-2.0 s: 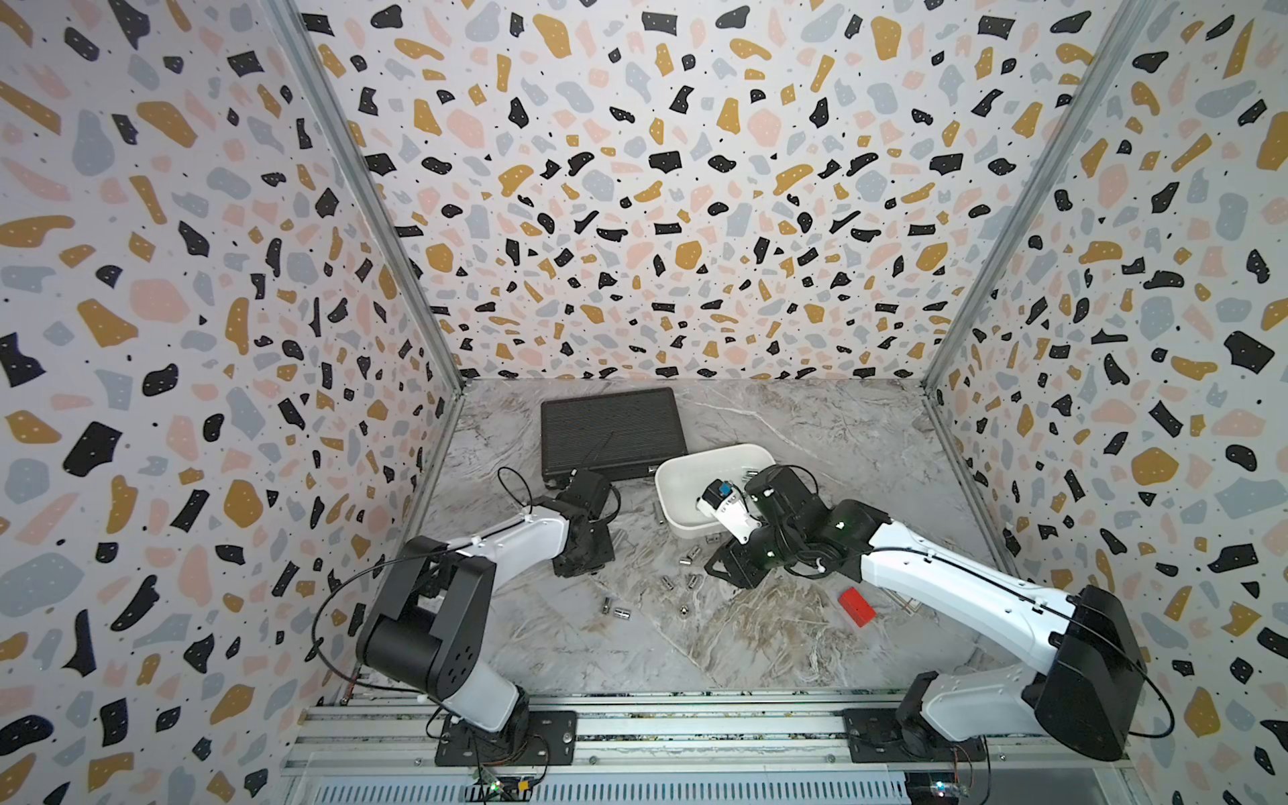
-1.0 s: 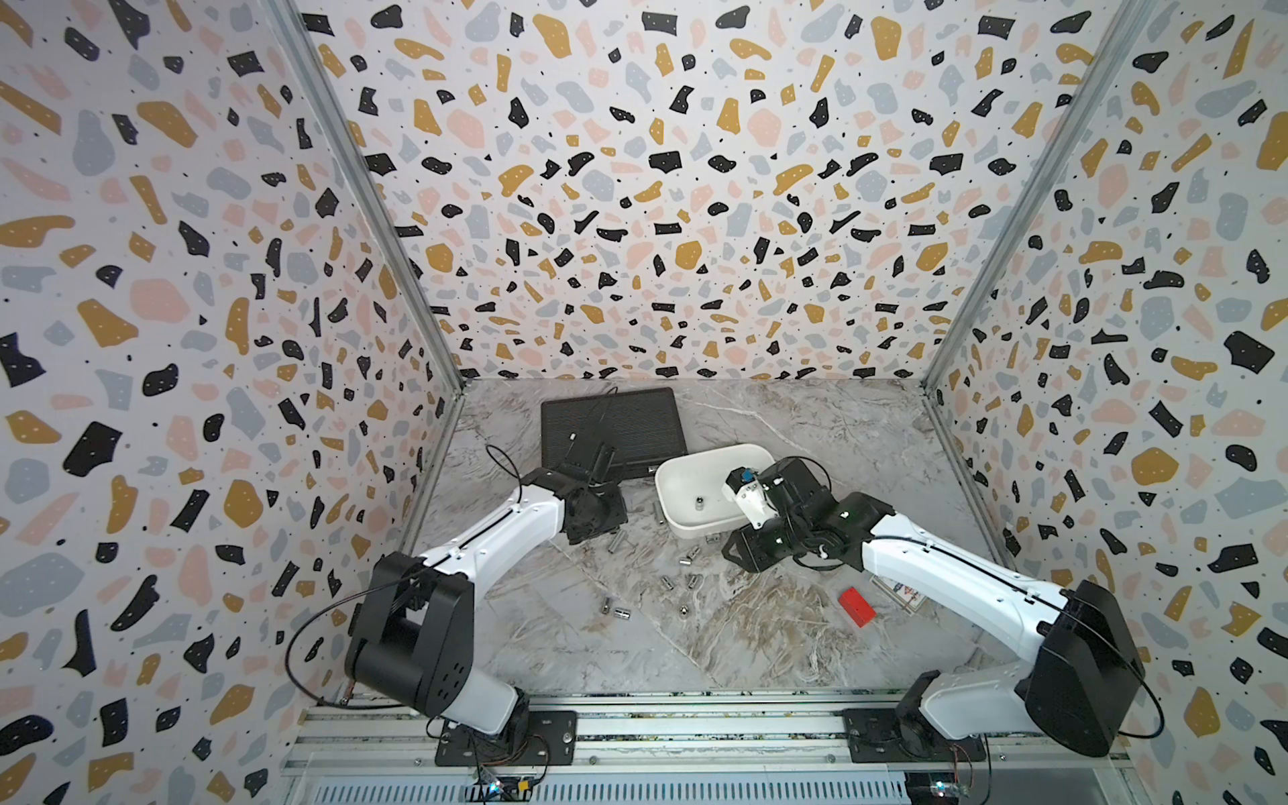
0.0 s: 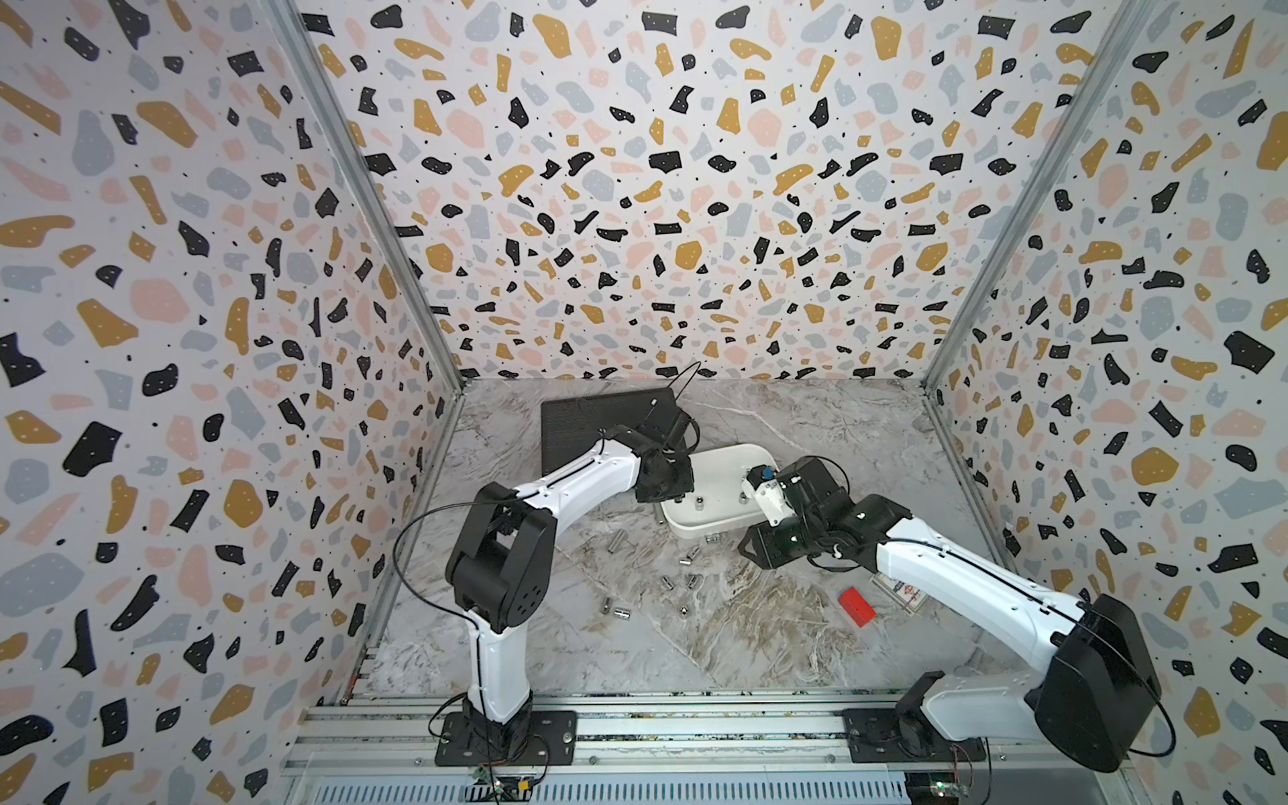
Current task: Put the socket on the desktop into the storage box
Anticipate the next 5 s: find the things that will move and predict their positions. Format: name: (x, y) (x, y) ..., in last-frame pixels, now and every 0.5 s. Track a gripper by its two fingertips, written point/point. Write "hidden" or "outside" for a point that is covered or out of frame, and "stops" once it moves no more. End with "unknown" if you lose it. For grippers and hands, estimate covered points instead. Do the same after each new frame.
left gripper: (660, 499)/(668, 501) (676, 499)/(682, 503) (672, 497)/(688, 505) (670, 491)/(684, 499) (652, 508)/(666, 517) (626, 538)/(635, 548) (607, 578)/(614, 590) (609, 603)/(619, 614) (614, 610)/(627, 620) stops
right gripper: (739, 547)/(751, 559) (741, 547)/(753, 559) (741, 547)/(753, 559) (741, 547)/(753, 559) (738, 549)/(750, 561) (723, 559)/(737, 571) (710, 582)/(724, 594) (712, 586)/(726, 598) stops

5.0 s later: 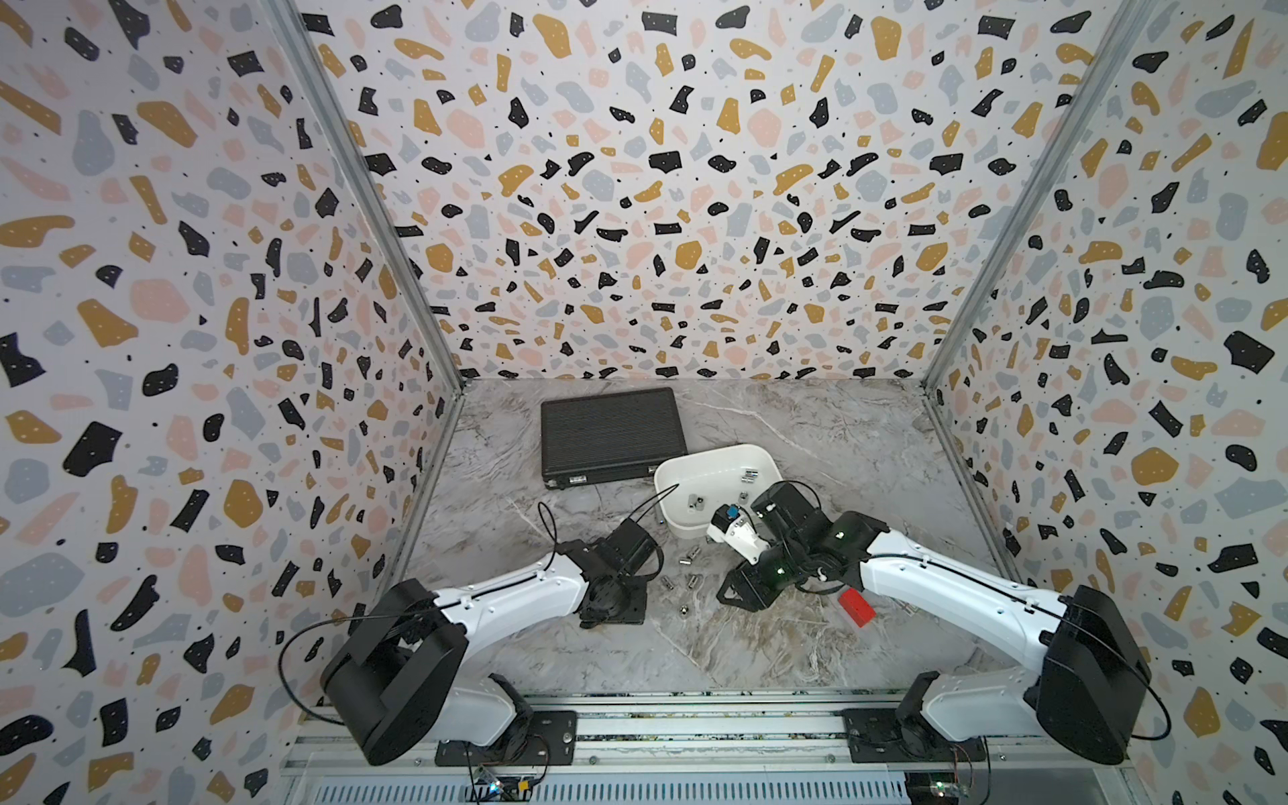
left gripper: (612, 614)/(630, 620) (613, 614)/(627, 618) (615, 614)/(624, 616) (632, 593)/(640, 595) (664, 556)/(672, 558) (693, 521)/(701, 523) (704, 504)/(712, 506) (706, 503)/(714, 505) (702, 500)/(718, 504) (682, 508)/(698, 514) (657, 520)/(671, 529)
right gripper: (717, 594)/(731, 606) (717, 594)/(731, 606) (717, 594)/(731, 606) (721, 585)/(735, 595) (736, 564)/(749, 576) (754, 546)/(766, 558) (758, 545)/(769, 557) (759, 545)/(769, 557) (759, 545)/(769, 557) (753, 551)/(764, 563) (745, 559)/(757, 571)

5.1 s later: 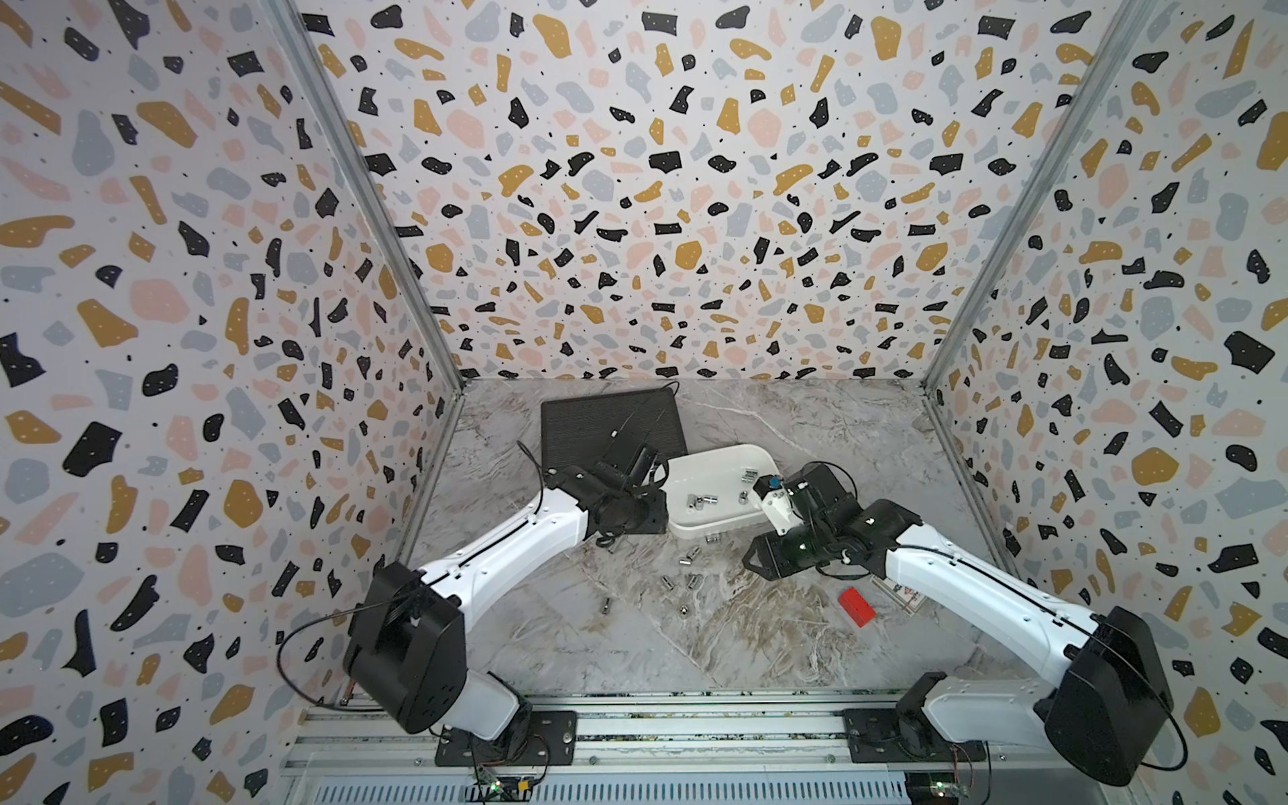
left gripper: (650, 523)/(664, 533) (623, 557)/(630, 569) (612, 570)/(616, 584) (611, 574)/(615, 588) (607, 578)/(611, 592) (606, 578)/(610, 592) (606, 578)/(610, 592) (606, 578)/(610, 592) (611, 566)/(617, 580) (623, 543)/(629, 557) (632, 535)/(636, 549)
right gripper: (743, 561)/(755, 574) (719, 578)/(732, 590) (695, 596)/(709, 608) (679, 607)/(695, 617) (674, 612)/(690, 621) (675, 612)/(690, 619) (679, 611)/(688, 617) (680, 610)/(688, 614) (691, 570)/(699, 574) (718, 513)/(726, 516) (730, 483)/(739, 485)

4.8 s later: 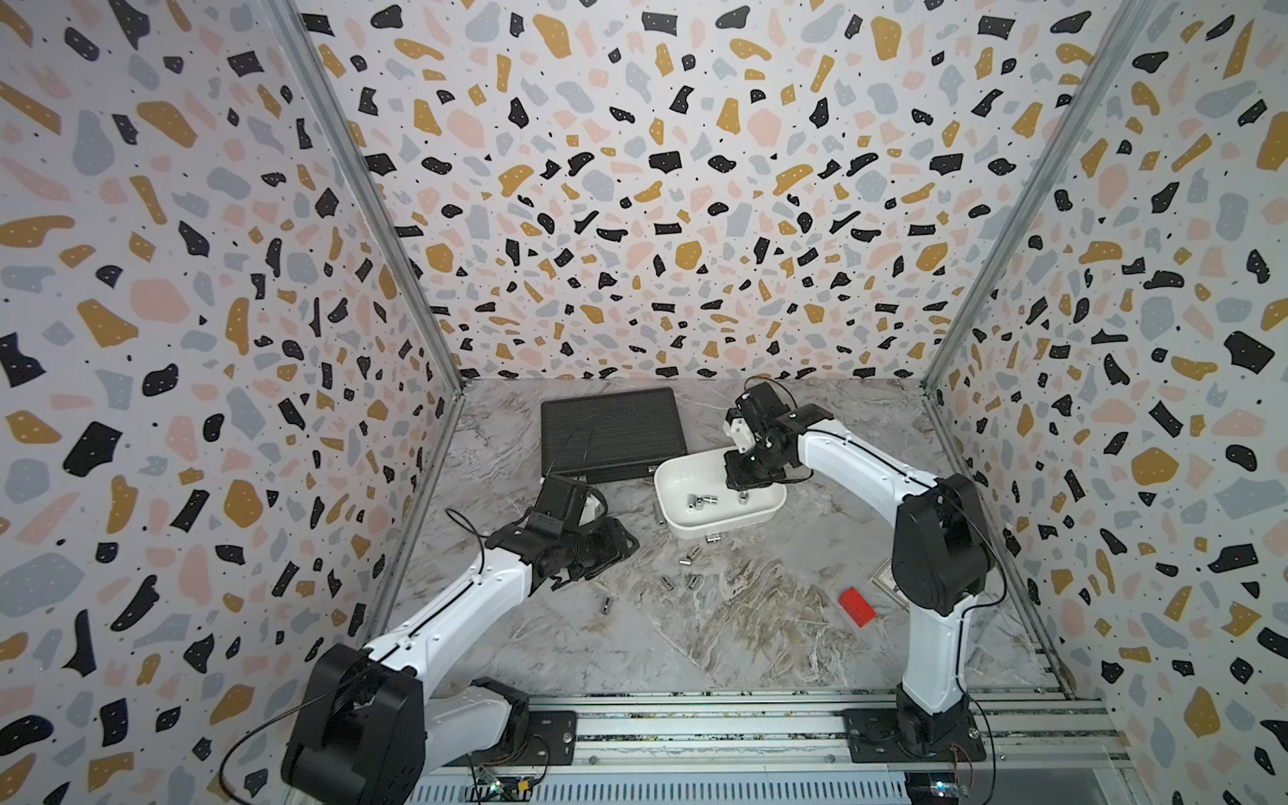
left gripper: (632, 535)/(636, 549) (632, 535)/(636, 549) (630, 537)/(634, 551) (622, 551)/(625, 565) (615, 563)/(618, 577) (609, 575)/(613, 588) (603, 591)/(611, 602) (600, 602)/(611, 608) (600, 607)/(610, 610) (603, 601)/(611, 603) (623, 569)/(631, 571)
right gripper: (731, 485)/(739, 487) (728, 479)/(739, 481) (722, 477)/(741, 481) (725, 481)/(741, 489) (722, 506)/(736, 517) (718, 558)/(732, 570) (721, 589)/(735, 601) (718, 597)/(732, 607) (717, 596)/(731, 606) (717, 592)/(731, 603) (731, 571)/(743, 582)

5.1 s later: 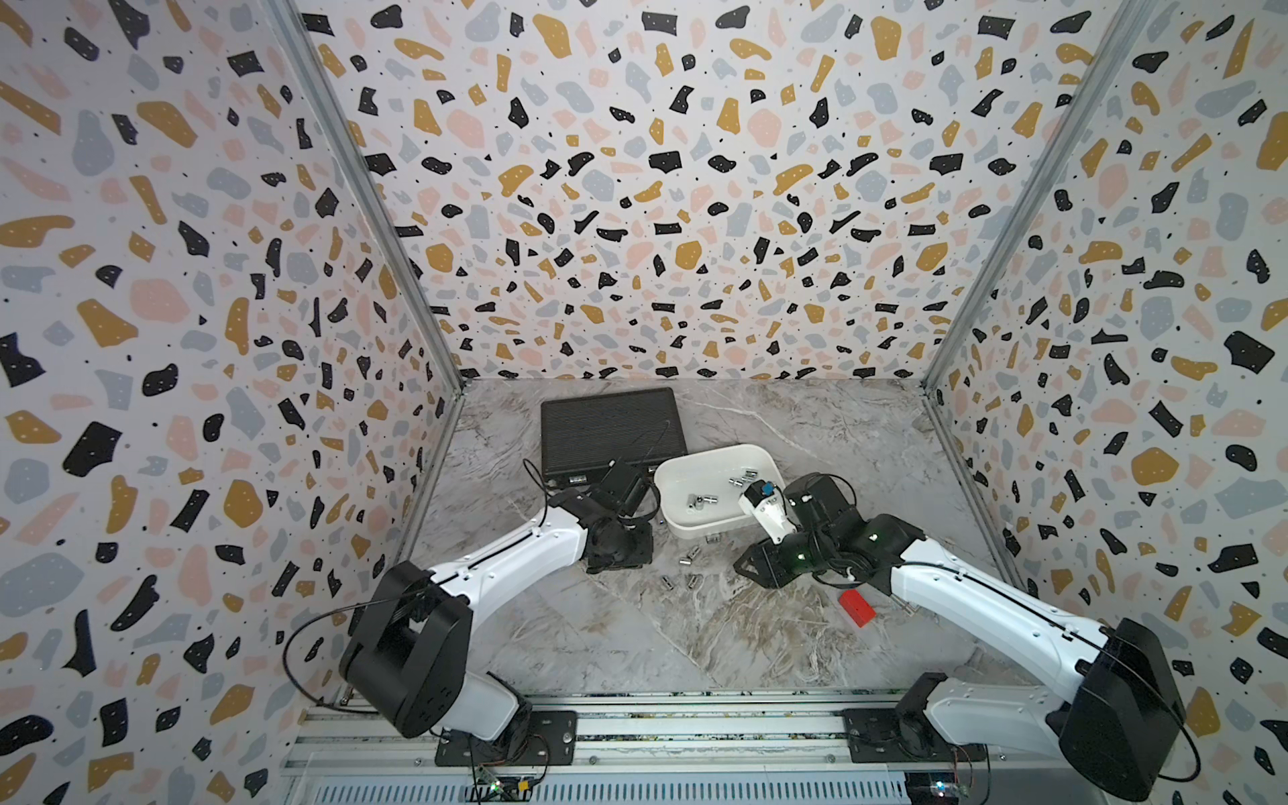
left gripper: (628, 561)/(636, 563) (662, 521)/(670, 523) (682, 501)/(690, 503) (684, 499)/(692, 501) (681, 497)/(695, 503) (674, 491)/(690, 497) (664, 511)/(678, 519) (656, 545)/(660, 559) (647, 569)/(644, 587) (642, 583)/(638, 603) (640, 588)/(636, 608)
right gripper: (735, 566)/(747, 578) (749, 553)/(761, 566) (753, 551)/(765, 563) (753, 551)/(765, 563) (753, 551)/(765, 563) (753, 549)/(765, 561) (753, 545)/(765, 559) (743, 541)/(757, 557) (728, 545)/(742, 561) (717, 543)/(731, 559) (708, 539)/(722, 555)

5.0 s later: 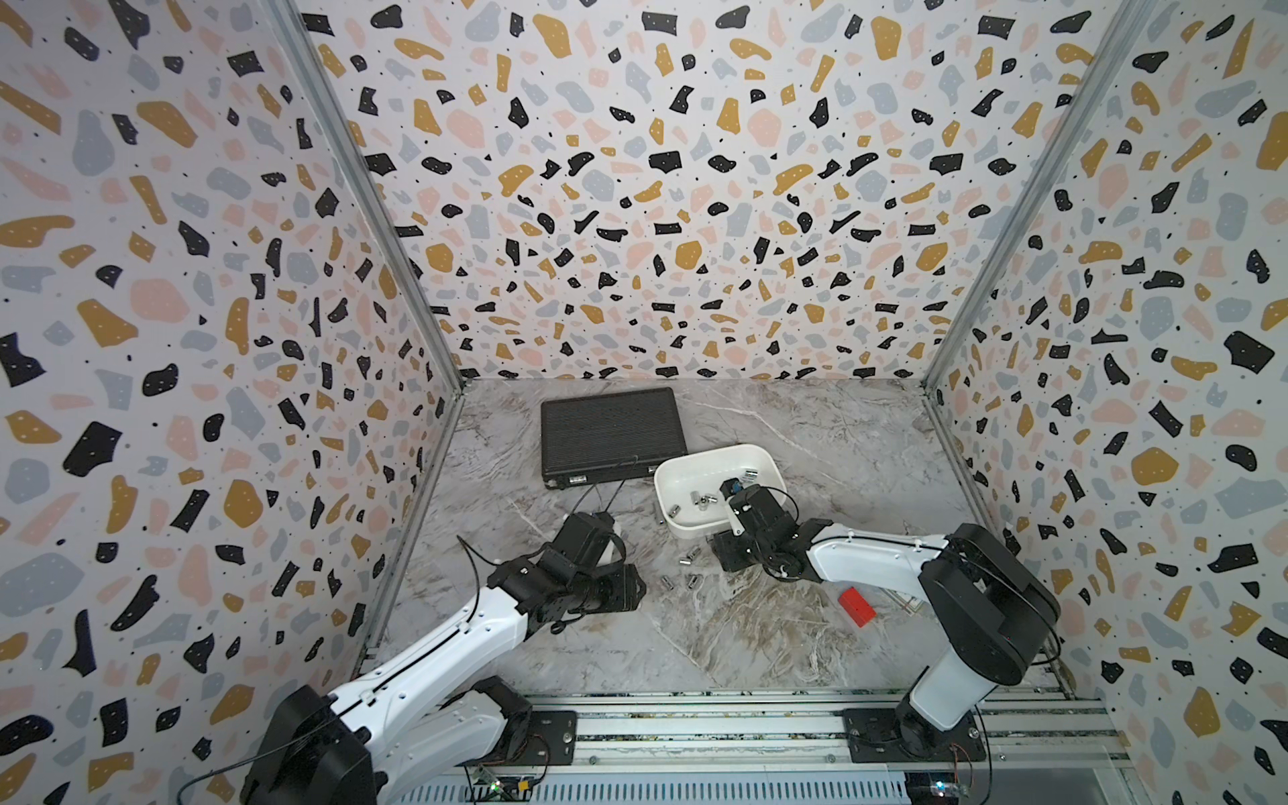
left gripper: (640, 588)/(636, 608) (640, 590)/(636, 610) (640, 590)/(636, 610) (642, 586)/(639, 606) (645, 582)/(642, 602) (649, 574)/(647, 594) (657, 557)/(656, 577) (656, 552)/(654, 572) (650, 550)/(648, 570) stops
right gripper: (708, 539)/(722, 555) (704, 535)/(717, 549) (702, 533)/(711, 542) (709, 531)/(716, 539) (716, 529)/(722, 537) (719, 521)/(725, 529) (715, 502)/(721, 510) (714, 484)/(721, 492) stops

